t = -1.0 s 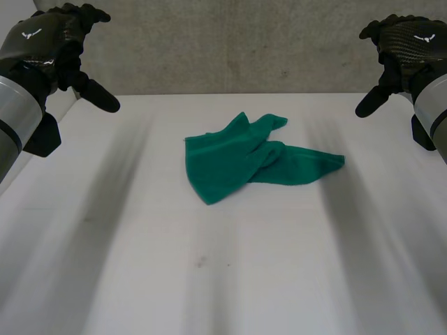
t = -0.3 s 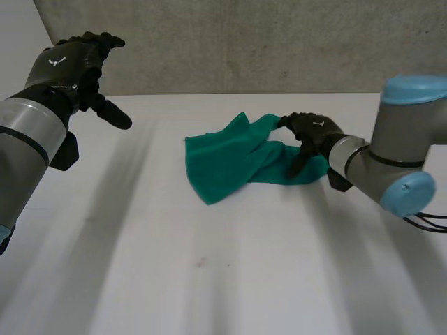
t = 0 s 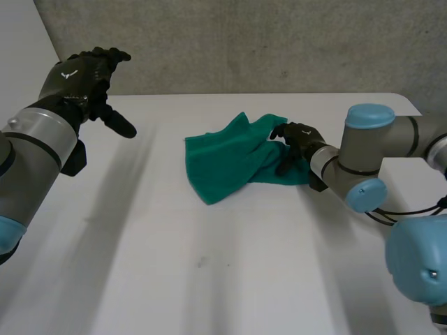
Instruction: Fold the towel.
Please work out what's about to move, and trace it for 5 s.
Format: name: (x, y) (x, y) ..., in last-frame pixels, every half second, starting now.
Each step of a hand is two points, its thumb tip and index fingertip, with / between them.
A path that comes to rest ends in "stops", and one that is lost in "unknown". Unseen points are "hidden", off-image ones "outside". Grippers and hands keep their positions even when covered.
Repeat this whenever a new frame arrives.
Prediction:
green towel: (248, 158) (260, 149) (225, 243) (226, 266) (227, 290) (212, 232) (198, 174) (235, 197) (225, 219) (230, 209) (227, 155)
left robot hand: (133, 134)/(130, 58) (138, 140)/(140, 64) (198, 206)/(211, 143) (211, 229)/(229, 178) (225, 251)/(247, 213) (181, 155)/(193, 126) (136, 59)/(140, 38) (115, 197)/(121, 169) (188, 231)/(204, 168) (188, 189)/(198, 165) (137, 92)/(141, 76)
right robot hand: (279, 172)/(271, 137) (277, 112)/(271, 101) (227, 187)/(213, 174) (291, 211)/(270, 176) (355, 235)/(327, 177) (300, 215)/(284, 174) (246, 195)/(241, 171) (296, 137)/(289, 123) (282, 185)/(272, 169) (289, 172)/(279, 155) (294, 100)/(287, 82)

